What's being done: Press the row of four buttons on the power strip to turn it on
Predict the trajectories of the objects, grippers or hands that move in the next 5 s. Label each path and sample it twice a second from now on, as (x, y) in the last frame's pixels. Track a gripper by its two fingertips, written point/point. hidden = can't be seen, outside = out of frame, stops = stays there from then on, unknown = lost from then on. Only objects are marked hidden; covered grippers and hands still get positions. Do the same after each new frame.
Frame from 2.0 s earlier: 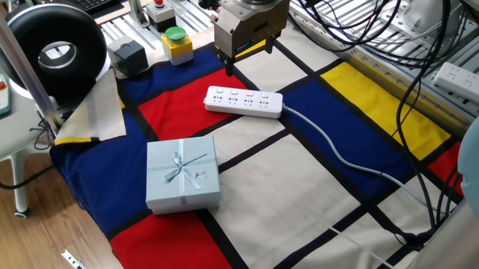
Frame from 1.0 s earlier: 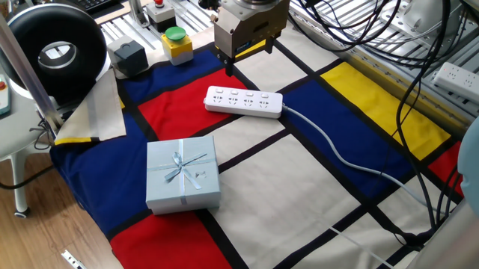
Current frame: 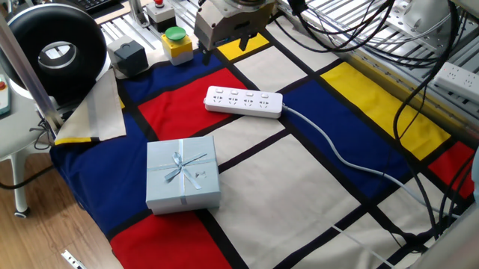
gripper: (221, 57)/(228, 55) (233, 63)/(235, 62) (244, 65)/(245, 63) (246, 67)/(248, 65) (243, 70)/(244, 68) (242, 71)/(243, 69) (245, 82)/(246, 80) (248, 87)/(252, 81) (249, 87)/(252, 80) (250, 88)/(256, 75) (251, 86)/(255, 72)

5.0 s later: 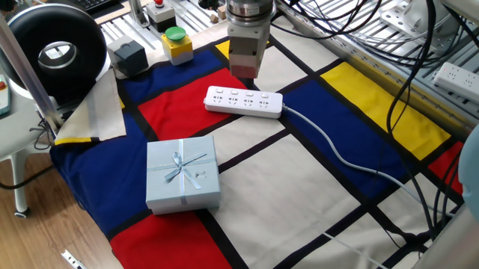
gripper: (251, 86)/(255, 72) (247, 87)/(250, 73) (246, 82)/(248, 69) (241, 74)/(243, 62) (238, 71)/(240, 60) (232, 73)/(235, 62) (226, 73)/(229, 62) (223, 73)/(227, 61) (227, 74)/(230, 62) (234, 79)/(237, 68) (240, 81)/(243, 69)

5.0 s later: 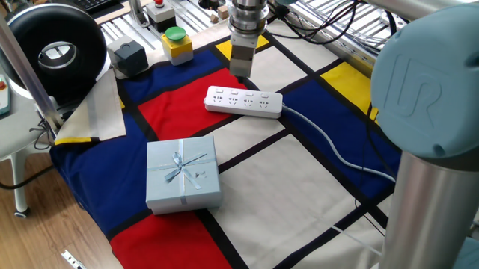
gripper: (240, 81)/(243, 70) (240, 84)/(243, 68) (250, 92)/(252, 75) (253, 101)/(256, 84) (253, 101)/(256, 90) (247, 102)/(249, 91) (253, 108)/(257, 91) (261, 112)/(265, 94) stops

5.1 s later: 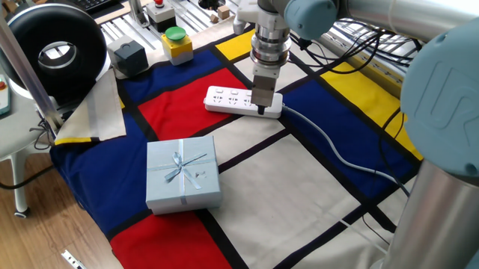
gripper: (261, 112)/(265, 95) (259, 113)/(264, 96) (259, 113)/(264, 96) (260, 113)/(264, 96) (260, 113)/(264, 96) (260, 113)/(264, 96) (260, 114)/(264, 97) (260, 113)/(264, 96) (260, 112)/(264, 95) (256, 109)/(261, 93) (248, 107)/(253, 91)

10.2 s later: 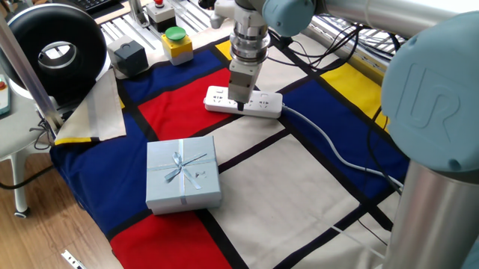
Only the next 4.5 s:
gripper: (241, 108)/(248, 91) (241, 107)/(247, 90) (240, 107)/(247, 90) (232, 106)/(239, 89) (226, 106)/(234, 90) stops

